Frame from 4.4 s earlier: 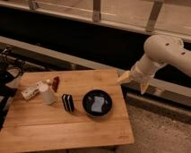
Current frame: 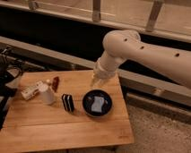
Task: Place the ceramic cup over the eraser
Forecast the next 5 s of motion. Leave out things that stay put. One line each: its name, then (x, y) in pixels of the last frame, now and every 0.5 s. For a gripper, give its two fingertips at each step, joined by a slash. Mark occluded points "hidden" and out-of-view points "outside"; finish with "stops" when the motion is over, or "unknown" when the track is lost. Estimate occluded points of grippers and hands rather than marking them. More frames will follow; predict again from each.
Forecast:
robot's right gripper: (89, 85)/(97, 85) (80, 81)/(95, 81) (57, 78)/(80, 75) (50, 79)/(65, 77) (52, 81)/(68, 78) (38, 80)/(67, 75) (30, 81)/(58, 74) (26, 81)/(54, 76) (27, 83)/(55, 76) (28, 84)/(55, 77) (29, 85)/(56, 79)

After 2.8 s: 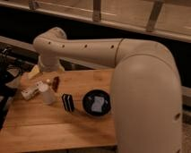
white ceramic cup: (47, 94) (47, 94) (47, 94) (47, 94) (47, 94) (47, 94) (47, 94) (49, 93) (50, 91) (52, 89) (53, 88)
robot's right gripper: (32, 81)/(61, 73) (26, 82)/(54, 75) (28, 83)/(55, 76) (26, 83)/(54, 76) (28, 84)/(55, 77) (30, 88)/(56, 82) (30, 92)/(55, 86) (30, 95)/(54, 89) (36, 94)/(48, 91) (41, 92)/(44, 91) (41, 91)/(43, 91)

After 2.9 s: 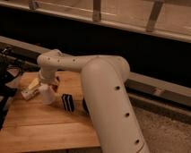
white ceramic cup: (47, 94) (49, 93) (50, 91) (52, 90) (53, 88) (54, 87) (56, 85) (57, 84) (59, 82) (60, 81) (62, 79)
robot's right gripper: (30, 91)/(55, 85) (29, 95)/(54, 89) (34, 94)/(49, 91) (40, 92)/(44, 91) (40, 91)/(43, 91) (41, 90)/(44, 90) (41, 89)/(44, 89) (40, 89)/(43, 88) (41, 89)/(44, 88) (44, 81)/(47, 80) (57, 76)/(61, 75)

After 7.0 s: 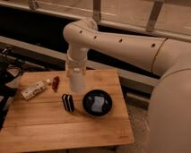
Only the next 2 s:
white ceramic cup: (77, 81) (72, 88) (69, 90) (67, 93) (68, 97)
robot's right gripper: (73, 76)/(75, 76) (69, 82)/(70, 82) (61, 84)/(67, 83) (54, 88)/(73, 85) (53, 89)/(74, 85)

